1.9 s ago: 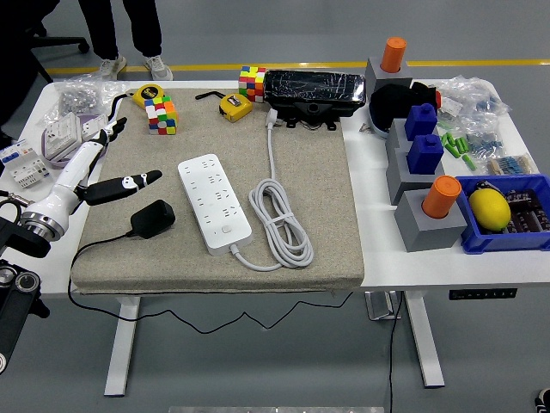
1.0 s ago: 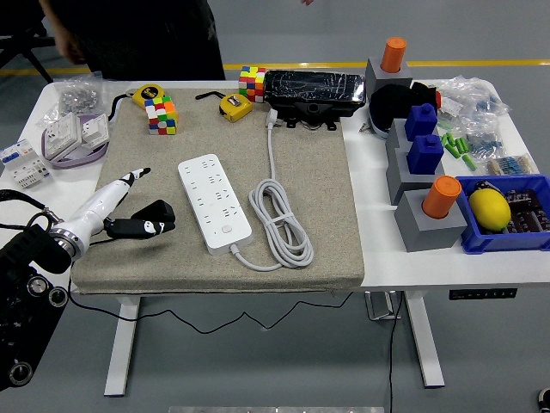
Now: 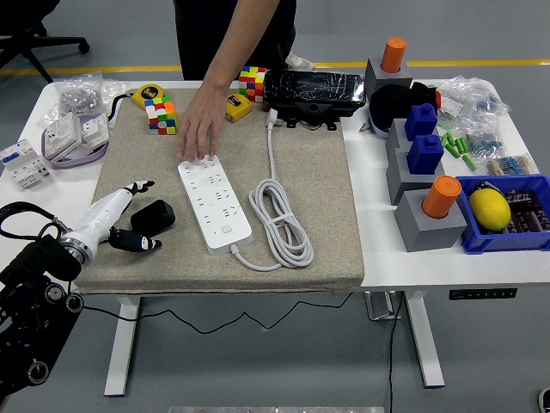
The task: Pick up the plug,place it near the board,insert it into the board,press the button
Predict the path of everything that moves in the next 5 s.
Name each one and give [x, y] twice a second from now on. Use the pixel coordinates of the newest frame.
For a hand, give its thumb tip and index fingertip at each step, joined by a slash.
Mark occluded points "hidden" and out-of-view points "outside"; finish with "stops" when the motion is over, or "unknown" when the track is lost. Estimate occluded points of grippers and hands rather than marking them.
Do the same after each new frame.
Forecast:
black power adapter plug: [153, 219] [153, 219] [153, 219] [153, 219] [153, 219] [153, 219] [153, 219] [152, 216] [151, 213] [146, 193] [171, 173]
white and black robot hand: [161, 244]/[154, 183] [162, 238]/[156, 186] [162, 238]/[157, 191] [161, 238]/[157, 197] [161, 241]/[157, 202] [162, 238]/[158, 204] [161, 234]/[158, 204] [159, 229]/[157, 201] [159, 227]/[157, 199] [156, 208]/[152, 179] [180, 190]/[176, 157]
human hand on the right: [180, 156]/[191, 161] [184, 152]/[187, 161] [183, 148]/[189, 159] [118, 3]/[97, 16] [110, 3]/[107, 23] outside outside outside outside outside outside
human hand on the left: outside [153, 13]/[155, 22] [125, 22]/[126, 28] [137, 17]/[145, 37] [112, 13]/[147, 22] outside outside outside outside outside outside

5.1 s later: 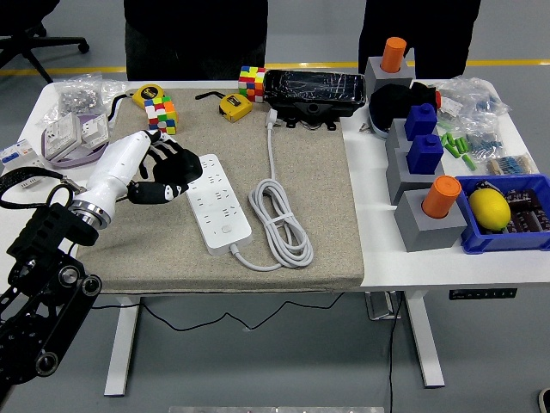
black power adapter plug: [177, 169] [204, 179] [198, 193] [193, 197] [188, 196] [187, 195] [187, 196] [186, 197] stops
white and black robot hand: [187, 187]/[182, 152] [211, 197]/[209, 161] [205, 209]/[204, 176] [198, 214]/[199, 181] [192, 212]/[194, 179] [191, 212]/[192, 179] [192, 212]/[194, 179] [191, 214]/[193, 180] stops
human hand on the right: outside [125, 2]/[128, 11] outside [185, 129]/[189, 147] [183, 146]/[188, 161] [182, 160]/[195, 164] stops
human hand on the left: outside [115, 1]/[124, 9] [96, 16]/[79, 14] [111, 48]/[97, 50] [124, 37]/[122, 44] [126, 31]/[128, 39] stops

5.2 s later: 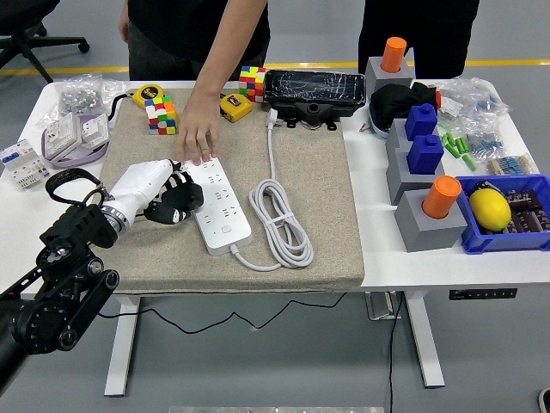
robot's left hand: [182, 195] [181, 199] [182, 201] [182, 196] [179, 206] [175, 207] [174, 203] [177, 200] [177, 204] stops

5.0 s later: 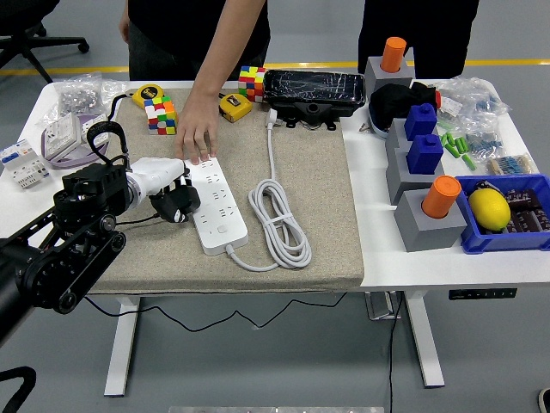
white and black robot hand: [185, 219]/[189, 183] [182, 218]/[187, 182] [179, 216]/[188, 177] [193, 203]/[197, 151] [186, 134]/[173, 94] [151, 99]/[134, 88] [175, 172]/[148, 166] [191, 205]/[161, 196] [207, 208]/[177, 197] [219, 206]/[188, 192] [229, 205]/[198, 190]

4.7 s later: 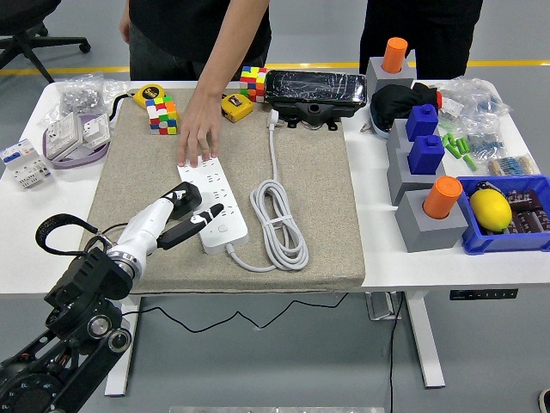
white and black robot hand: [223, 206]/[191, 192] [233, 205]/[203, 189] [245, 205]/[216, 186] [251, 204]/[222, 182] [252, 196]/[222, 167] [258, 189]/[237, 141] [230, 201]/[243, 159] [217, 247]/[236, 212] [212, 252]/[230, 219] [212, 254]/[230, 221] [210, 254]/[227, 223]

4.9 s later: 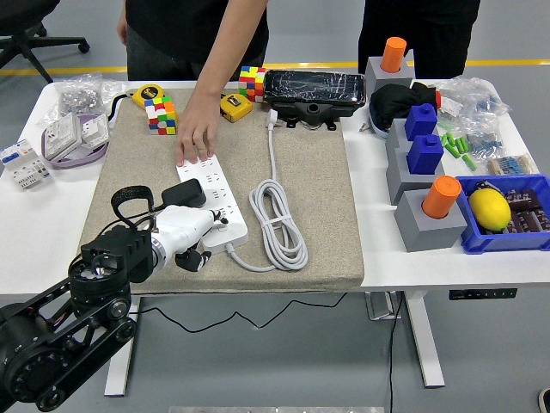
white and black robot hand: [210, 254]/[227, 222] [211, 256]/[227, 227] [209, 256]/[226, 228] [216, 233]/[233, 207] [235, 211]/[243, 171] [250, 231]/[237, 163] [239, 249]/[231, 181] [212, 248]/[225, 206] [207, 246]/[223, 222] stops

